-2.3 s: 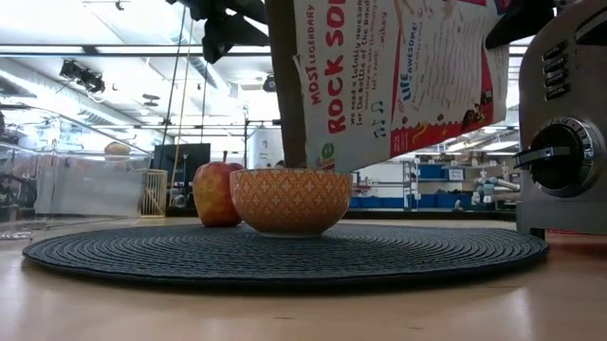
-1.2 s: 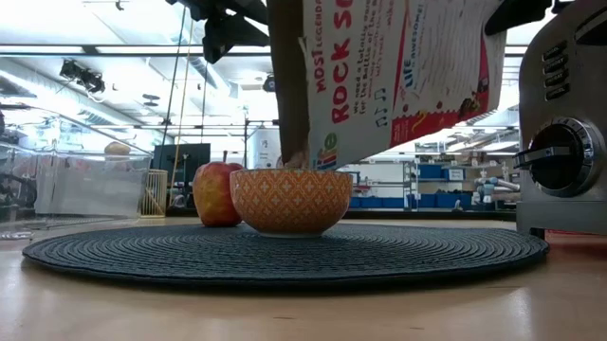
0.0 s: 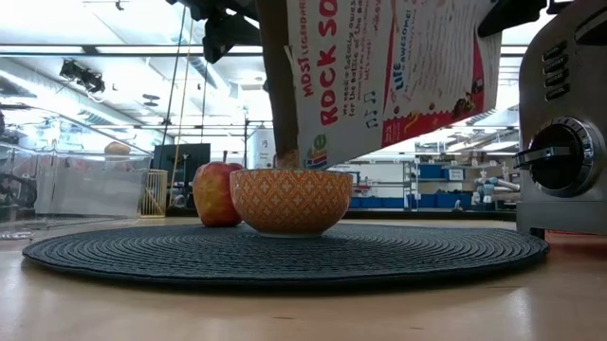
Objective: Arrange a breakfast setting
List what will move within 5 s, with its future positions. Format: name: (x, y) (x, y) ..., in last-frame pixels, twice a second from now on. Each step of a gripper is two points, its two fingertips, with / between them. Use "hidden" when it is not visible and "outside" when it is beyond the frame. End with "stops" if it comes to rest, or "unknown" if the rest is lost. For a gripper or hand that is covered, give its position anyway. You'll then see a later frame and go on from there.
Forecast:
Life cereal box: (379, 45) (381, 38) (390, 44) (389, 44) (388, 46) (386, 46) (383, 46) (391, 43) (394, 40) (399, 45) (388, 44)
robot's right gripper: (474, 29)/(441, 32) (478, 26)/(445, 30) (483, 23)/(449, 29) (485, 26)/(450, 31) (485, 24)/(450, 30) (483, 25)/(448, 31) (480, 26)/(447, 31) (488, 22)/(453, 29) (491, 19)/(455, 27) (496, 22)/(460, 31) (484, 14)/(449, 23)

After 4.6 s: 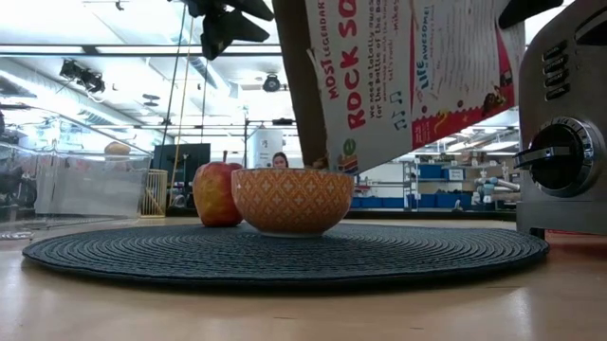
Life cereal box: (400, 45) (385, 45) (375, 50) (380, 46) (391, 40) (402, 33) (405, 25) (408, 17) (420, 9) (438, 2) hidden
robot's left gripper: (269, 39)/(272, 19) (269, 37)/(271, 16) (266, 31)/(268, 10) (264, 34)/(266, 13) (263, 35)/(265, 14) (269, 28)/(271, 6) (270, 4)/outside outside outside outside outside
robot's right gripper: (497, 22)/(461, 31) (483, 21)/(448, 30) (470, 22)/(437, 29) (470, 18)/(438, 26) (485, 18)/(451, 29) (497, 6)/(463, 23) (499, 13)/(467, 31) (504, 19)/(472, 39) outside/(476, 18) outside outside

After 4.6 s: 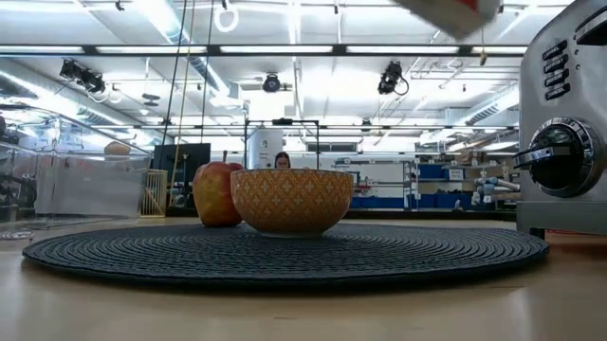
Life cereal box: (441, 0) hidden hidden hidden hidden hidden (322, 0) (327, 9) (385, 54) (416, 99) (419, 124)
robot's left gripper: outside outside outside outside outside outside outside (306, 17)/(310, 3) (369, 82)/(374, 71) (400, 126)/(412, 120) (404, 148)/(418, 143)
robot's right gripper: outside outside outside outside outside outside outside outside/(411, 20) outside outside outside

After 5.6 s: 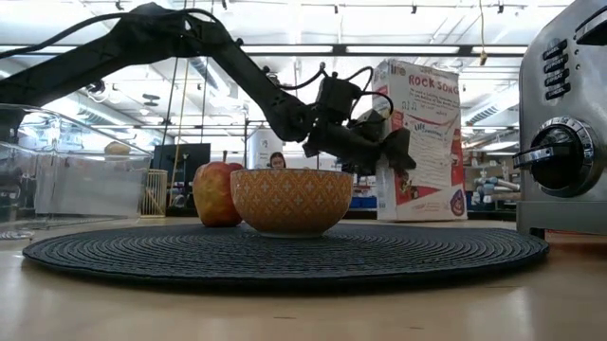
translucent red-orange cup: (558, 187) (558, 187) (558, 187) (558, 187) (558, 187) (558, 187) (550, 182) (486, 155) (388, 156) (366, 180) (362, 182)
robot's left gripper: (395, 169)/(414, 163) (379, 166)/(400, 161) (364, 159)/(385, 153) (336, 144)/(354, 139) (306, 76)/(320, 64) (295, 56)/(307, 41) (293, 58)/(305, 43) (284, 49)/(296, 33) (267, 29)/(277, 11) stops
robot's right gripper: outside outside outside (486, 36)/(498, 65) (511, 91)/(536, 97) (540, 155)/(563, 154) (540, 164)/(543, 164) (484, 123)/(484, 123) (396, 134)/(395, 135) (381, 159)/(381, 159) (380, 162)/(379, 162)

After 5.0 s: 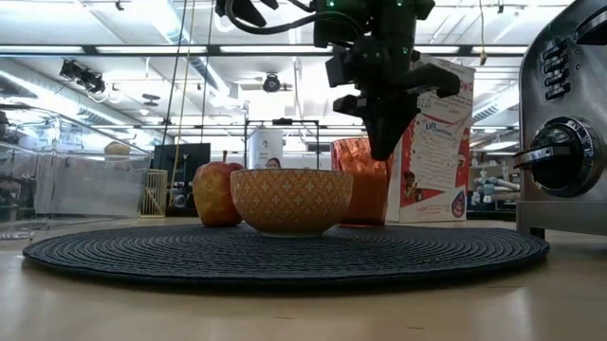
robot's left gripper: (266, 27)/(276, 9) (262, 20)/(271, 1) outside outside outside outside outside outside outside outside outside
robot's right gripper: (380, 162)/(379, 162) (384, 159)/(374, 159) (365, 73)/(355, 79) outside outside outside outside outside outside outside outside

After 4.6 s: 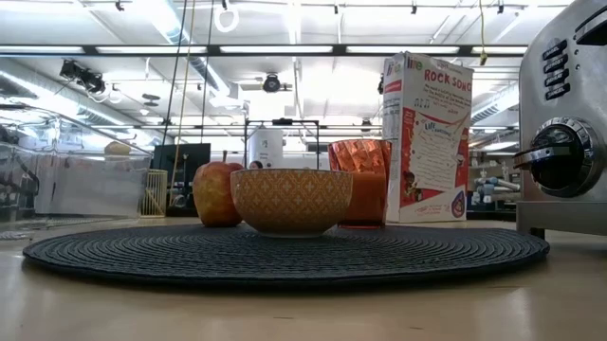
translucent blue plate: hidden hidden hidden (128, 68) (152, 138) (127, 161) (129, 217) (130, 239) stops
robot's left gripper: outside outside outside outside (53, 121)/(50, 122) (22, 143)/(18, 144) (35, 143)/(2, 151) (23, 129)/outside (209, 36)/(207, 32) (207, 82)/(202, 72) (177, 220)/(180, 223)

